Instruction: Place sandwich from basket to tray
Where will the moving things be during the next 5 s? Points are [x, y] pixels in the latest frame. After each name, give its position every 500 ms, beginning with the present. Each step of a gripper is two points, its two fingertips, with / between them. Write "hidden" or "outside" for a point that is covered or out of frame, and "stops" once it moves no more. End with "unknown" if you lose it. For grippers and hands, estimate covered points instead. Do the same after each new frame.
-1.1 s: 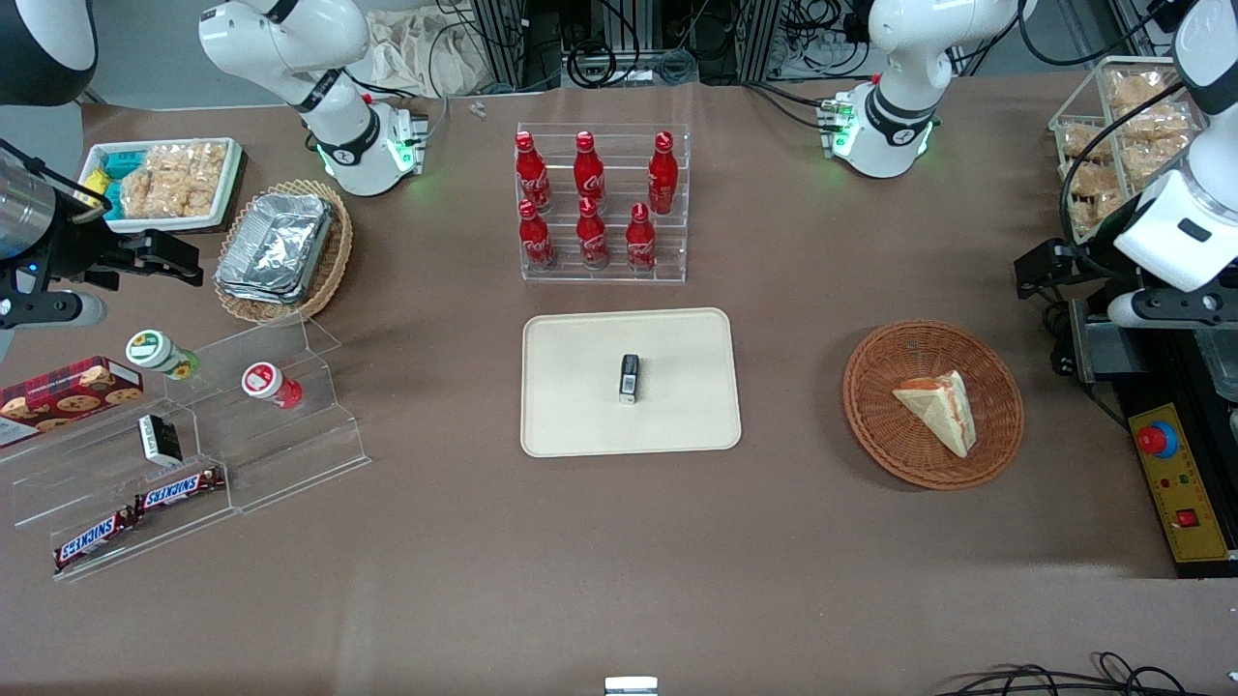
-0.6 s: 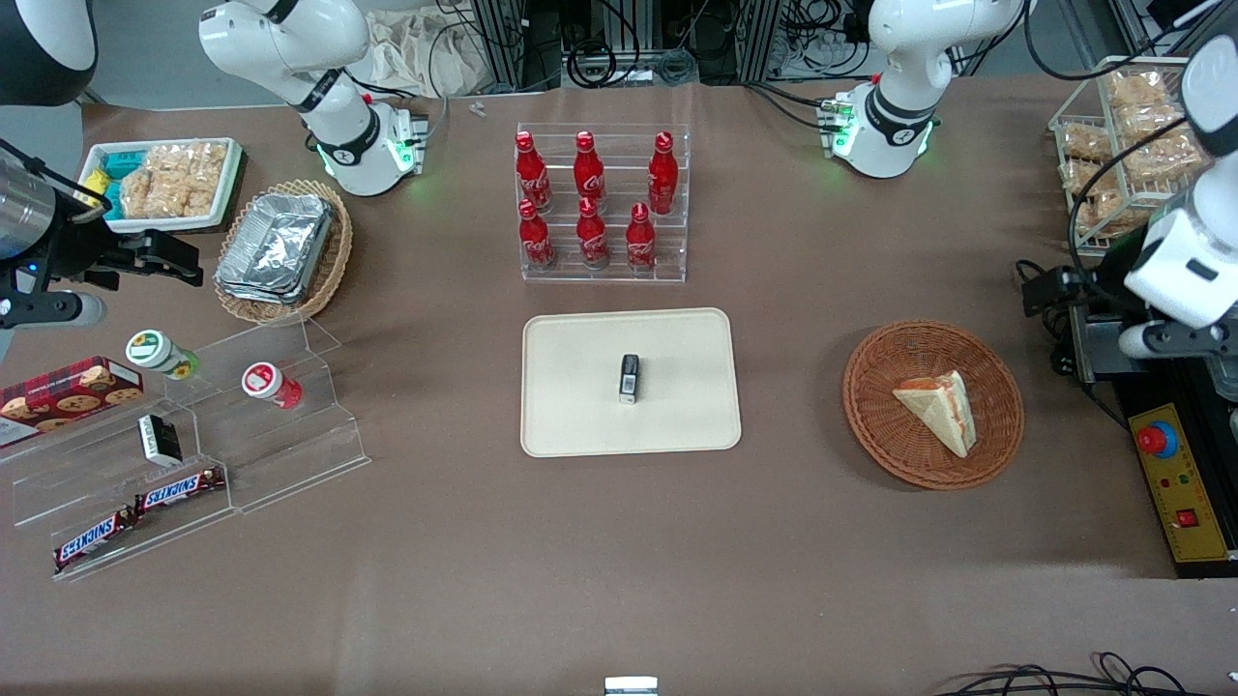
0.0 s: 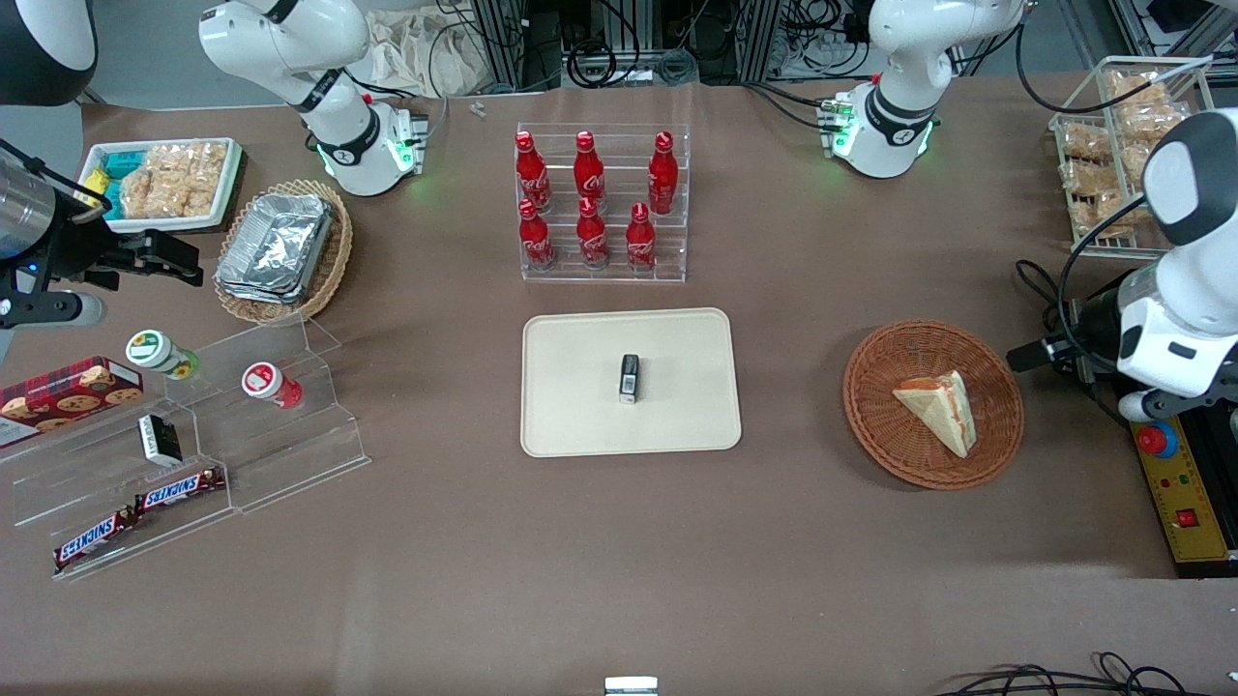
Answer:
triangular sandwich: [940, 410] [940, 410] [940, 410] [940, 410] [940, 410] [940, 412] [902, 399] [864, 386] [780, 396] [708, 400] [693, 394]
gripper: [1017, 374]/[1077, 352] [990, 409]/[1037, 373] [953, 428]/[990, 389] [934, 424]/[969, 387] [932, 418]/[966, 383] [935, 409]/[947, 396] [985, 405]/[994, 398] [942, 376]/[954, 374] [783, 374]/[794, 374] [705, 397]/[714, 397] [689, 377]/[700, 376]

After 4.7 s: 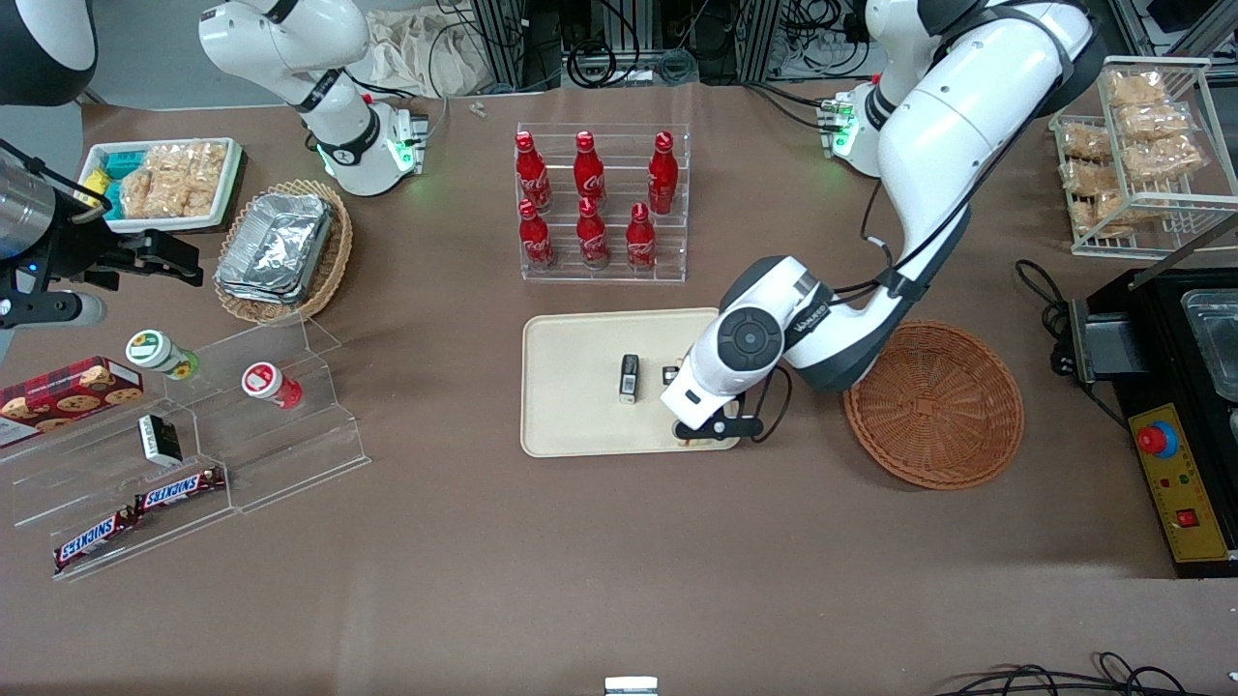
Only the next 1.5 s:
gripper: [691, 388]/[700, 388] [687, 378]/[712, 376] [704, 379]/[763, 372] [842, 346]/[912, 333]

